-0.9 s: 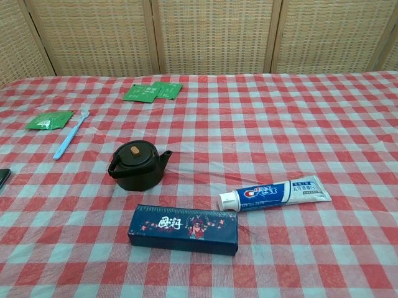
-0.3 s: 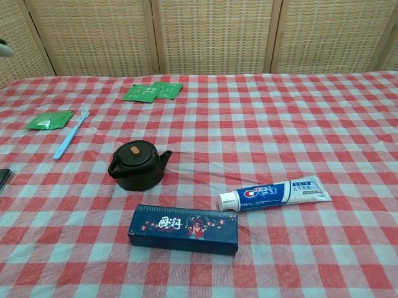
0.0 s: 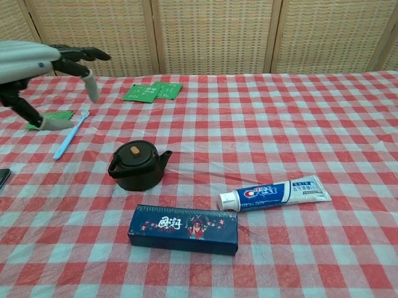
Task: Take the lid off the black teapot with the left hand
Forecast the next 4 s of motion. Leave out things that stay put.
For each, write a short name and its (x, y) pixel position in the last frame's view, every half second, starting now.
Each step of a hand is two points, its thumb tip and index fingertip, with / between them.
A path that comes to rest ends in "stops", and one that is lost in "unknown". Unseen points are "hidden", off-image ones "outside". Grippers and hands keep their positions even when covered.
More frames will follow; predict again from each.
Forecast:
black teapot lid with wooden knob: (136, 154) (136, 154) (136, 154) (136, 154) (135, 155) (136, 150) (116, 116) (90, 140) (90, 156)
five-fingered robot hand: (73, 125)/(95, 102) (111, 141)/(127, 129) (119, 150)/(132, 142) (127, 152)/(138, 146) (132, 154)/(139, 149) (134, 148)/(139, 144) (113, 114)/(117, 108) (89, 138)/(92, 133) (85, 153)/(102, 106)

